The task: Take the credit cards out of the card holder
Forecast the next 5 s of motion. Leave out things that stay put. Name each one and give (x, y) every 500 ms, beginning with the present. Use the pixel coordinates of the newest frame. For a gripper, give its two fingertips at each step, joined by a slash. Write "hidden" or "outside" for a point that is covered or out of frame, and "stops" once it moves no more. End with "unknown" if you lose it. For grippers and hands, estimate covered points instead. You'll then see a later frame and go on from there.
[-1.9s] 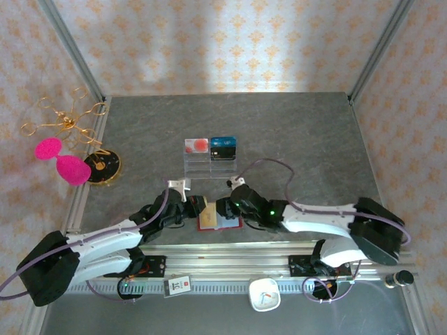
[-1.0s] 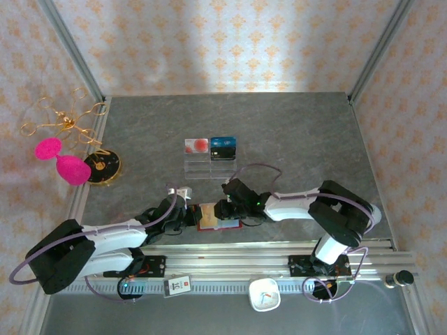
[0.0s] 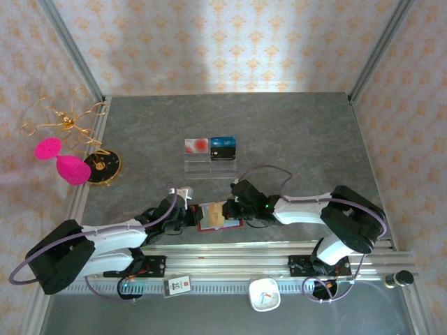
gold credit card: (217, 214) (217, 214) (217, 214) (220, 213) (228, 210) (225, 202) (217, 209) (216, 210) (209, 190) (200, 160) (200, 155)
robot's left gripper: (203, 211)/(203, 211) (209, 212)/(209, 212) (210, 213)/(210, 213) (211, 213)/(211, 213) (211, 213)/(211, 213) (211, 204)/(213, 204) (200, 196)/(205, 198) (200, 196)/(204, 199) (181, 183)/(188, 187) (168, 178)/(178, 180) (167, 177)/(180, 178)
robot's right gripper: (224, 211)/(224, 211) (224, 211)/(224, 211) (222, 212)/(227, 212) (225, 210)/(225, 210) (234, 207)/(234, 207) (231, 198)/(231, 198) (217, 204)/(217, 204) (218, 208)/(218, 208) (211, 188)/(211, 188) (198, 152)/(198, 152) (200, 150)/(200, 150)

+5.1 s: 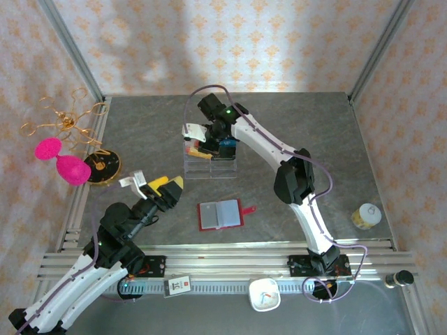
gold credit card: (200, 154) (199, 157) (198, 162) (198, 162) (197, 163) (196, 163) hidden hidden (196, 161) stops
robot's left gripper: (167, 177)/(181, 178) (168, 177)/(182, 177) (168, 177)/(182, 177) (168, 177)/(182, 177) (169, 177)/(183, 177) (170, 177)/(184, 177) (165, 175)/(177, 174) (164, 177)/(176, 175) (164, 178)/(176, 176) (169, 184)/(182, 180) (176, 191)/(188, 187)
robot's right gripper: (200, 151)/(200, 151) (200, 152)/(200, 152) (198, 160)/(198, 160) (197, 160)/(197, 160) (196, 164)/(197, 156) (190, 160)/(196, 147) (193, 175)/(193, 175) (192, 163)/(192, 163) (191, 154)/(192, 154) (204, 191)/(212, 187) (207, 217)/(212, 213)

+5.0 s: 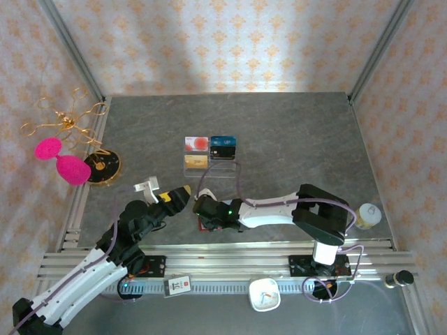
black credit card: hidden (208, 215) (207, 216) (207, 216) (207, 216) (207, 216) (208, 215) (211, 214) (215, 214) (218, 213) (228, 188)
robot's left gripper: (176, 191)/(188, 187) (193, 208)/(196, 207) (210, 211)/(212, 211) (222, 206)/(227, 206) (201, 207)/(201, 207) (199, 213)/(199, 213) (200, 212)/(200, 212) (201, 212)/(201, 212) (208, 214)/(208, 214) stops
robot's right gripper: (207, 217)/(212, 213) (213, 211)/(213, 211) (215, 206)/(223, 203) (232, 196)/(241, 195) (210, 208)/(214, 207) (213, 212)/(216, 212) (215, 212)/(215, 212) (223, 212)/(223, 212) (221, 212)/(225, 211) (221, 211)/(222, 211) (237, 197)/(237, 197)

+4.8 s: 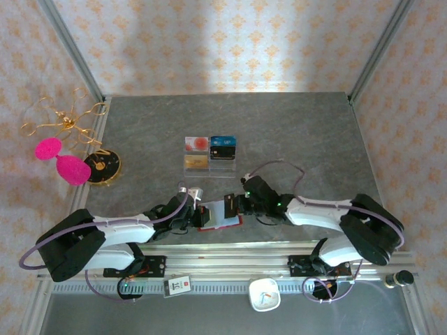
black credit card: (230, 206) (223, 161) (223, 156) (223, 152) (223, 152) (223, 153) (223, 152) (223, 150) (223, 148) (223, 148) (223, 144)
robot's left gripper: (210, 213)/(210, 213) (208, 201)/(221, 202) (190, 194)/(209, 193) (176, 181)/(197, 178) (172, 181)/(194, 177) (172, 181)/(194, 177) (173, 182)/(194, 178) (177, 184)/(197, 180) (177, 188)/(196, 183) (175, 188)/(193, 183) (174, 187)/(192, 182)
robot's right gripper: (233, 204)/(233, 204) (226, 162)/(226, 162) (214, 138)/(214, 138) (215, 143)/(215, 143) (219, 145)/(219, 145) (222, 146)/(222, 146) (223, 153)/(223, 153) (217, 153)/(219, 143) (217, 134)/(217, 134) (223, 152)/(223, 152) (219, 141)/(219, 141)

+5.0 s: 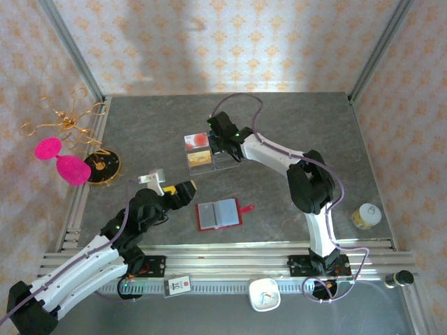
red card holder: (219, 214) (219, 214) (218, 215) (217, 215) (220, 214) (228, 214) (233, 214) stops
robot's left gripper: (174, 187)/(192, 182) (175, 191)/(192, 186) (174, 199)/(191, 193) (175, 203)/(189, 197) (194, 211)/(198, 210) (217, 209)/(221, 209) (234, 212)/(238, 212) (222, 210)/(226, 210) (209, 214)/(210, 214) (210, 206)/(212, 206) (214, 210)/(214, 210)
robot's right gripper: (219, 141)/(219, 141) (222, 158)/(232, 155) (207, 220)/(216, 212) (210, 215)/(210, 215) (212, 212)/(212, 212) (222, 203)/(232, 200) (240, 197)/(246, 196) (238, 198)/(243, 198) (230, 211)/(233, 211) (228, 207)/(231, 206) (227, 208)/(229, 208)

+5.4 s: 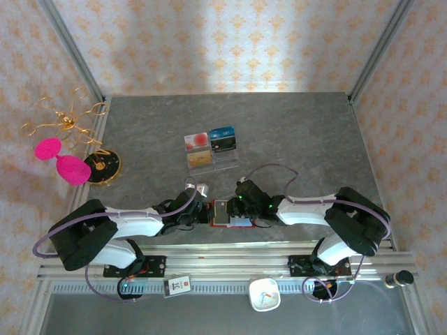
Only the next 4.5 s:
gold credit card: (200, 158) (200, 158) (200, 158) (200, 158) (200, 158) (200, 158) (200, 158) (200, 158) (197, 159) (190, 161)
black credit card: (223, 144) (223, 144) (223, 144) (223, 144) (223, 144) (223, 144) (223, 144) (223, 144) (221, 145) (215, 146)
black credit card: (222, 212) (223, 212) (225, 213) (227, 214) (230, 213) (236, 212) (239, 189) (242, 148) (250, 139) (237, 154)
clear acrylic card stand: (212, 151) (212, 151) (212, 151) (212, 151) (212, 151) (212, 151) (212, 151) (212, 151) (209, 151) (203, 153)
robot's left gripper: (214, 210)/(214, 210) (215, 211)/(215, 211) (213, 211)/(213, 211) (219, 209)/(220, 209) (222, 210)/(222, 210) (221, 211)/(221, 211) (217, 207)/(220, 207) (197, 194)/(216, 194) (184, 197)/(204, 195) (181, 198)/(201, 196)
robot's right gripper: (229, 207)/(232, 207) (230, 209)/(230, 209) (235, 209)/(235, 209) (233, 208)/(237, 208) (232, 210)/(234, 210) (241, 208)/(241, 208) (248, 195)/(248, 195) (241, 136)/(241, 136) (250, 141)/(250, 141) (238, 151)/(238, 151)

